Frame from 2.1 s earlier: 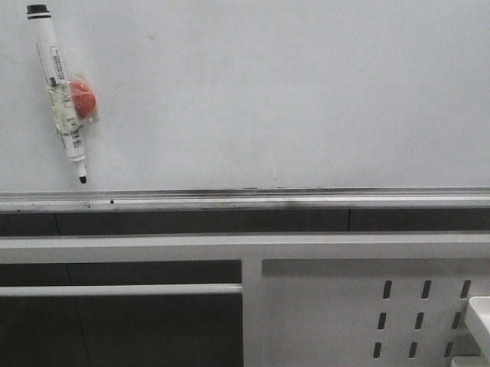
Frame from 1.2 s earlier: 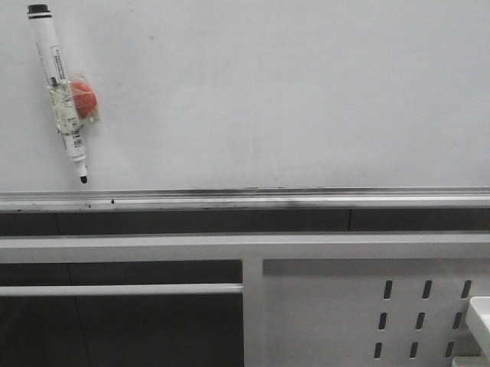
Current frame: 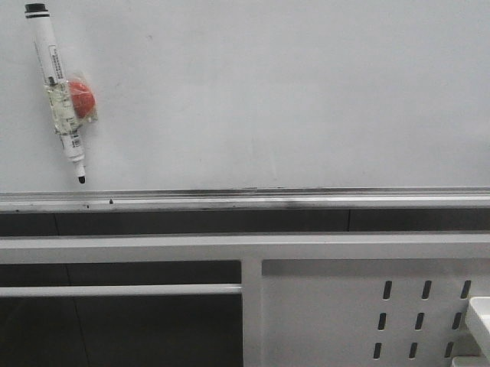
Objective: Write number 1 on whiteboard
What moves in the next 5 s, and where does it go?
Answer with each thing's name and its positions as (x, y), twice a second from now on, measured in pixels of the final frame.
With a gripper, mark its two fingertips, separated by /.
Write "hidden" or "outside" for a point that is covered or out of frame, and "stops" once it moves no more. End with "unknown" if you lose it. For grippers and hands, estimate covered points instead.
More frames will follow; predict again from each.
white marker with taped red magnet: (63, 95) (63, 95) (63, 95) (63, 95) (62, 95) (62, 94) (73, 98) (134, 119) (186, 143) (193, 138) (192, 138)
left gripper: outside outside outside (9, 98)/(0, 88) (41, 117)/(27, 108) (73, 136)/(55, 129) (108, 158)/(87, 151) (161, 193)/(139, 182) (171, 200)/(153, 170) (177, 196)/(157, 163) (177, 196)/(157, 162)
right gripper: outside outside outside outside outside outside outside outside (338, 120)/(357, 54) (226, 100)/(240, 83) (198, 117)/(215, 98)

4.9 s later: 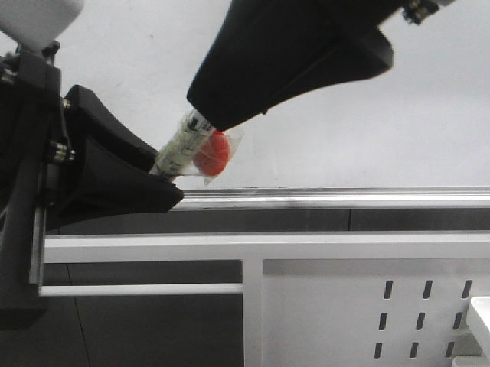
white marker with taped red magnet: (192, 138) (192, 138) (181, 145) (169, 148) (318, 60) (321, 0) (301, 2) (293, 8) (290, 13) (279, 74) (238, 112)
left gripper: (177, 196)/(157, 162) (177, 196)/(157, 162) (171, 204)/(150, 171) (179, 205)/(152, 143) outside outside outside outside outside outside outside
right gripper: (204, 113)/(218, 96) (173, 130)/(201, 109) (181, 115)/(201, 107) (168, 121)/(190, 112) (332, 29)/(346, 28) outside outside outside outside (279, 91)/(293, 86) (245, 83)/(264, 77)

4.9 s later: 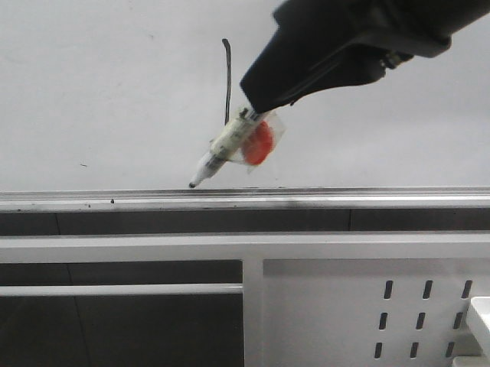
white marker with taped red magnet: (245, 125) (212, 62) (173, 34) (156, 27) (132, 21) (121, 22) (125, 37) (122, 64) (114, 136) (106, 133) (37, 88)
left gripper: outside (18, 107)/(3, 50) (96, 101)/(86, 54) (109, 113)/(96, 67) (121, 115)/(91, 63) (130, 107)/(89, 53) (129, 102)/(98, 61) (124, 125)/(93, 87) (117, 196)/(88, 159) (112, 190)/(82, 159) (60, 134)/(34, 126)
right gripper: (251, 98)/(269, 92) (222, 23)/(240, 19) outside outside outside outside outside (122, 23)/(149, 17) (108, 100)/(139, 90) (78, 90)/(124, 80) outside

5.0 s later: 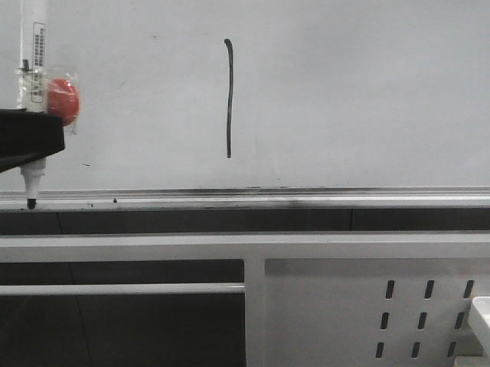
white marker with taped red magnet: (37, 88) (78, 132) (89, 118) (91, 99) (86, 99) stops
left gripper: (60, 134)/(34, 126) (100, 169)/(75, 164) (114, 158)/(89, 148) (122, 147)/(106, 131) (119, 145)/(101, 131) (118, 144)/(101, 130) (104, 171)/(109, 150) (73, 150)/(46, 145) (63, 180)/(42, 173) outside outside

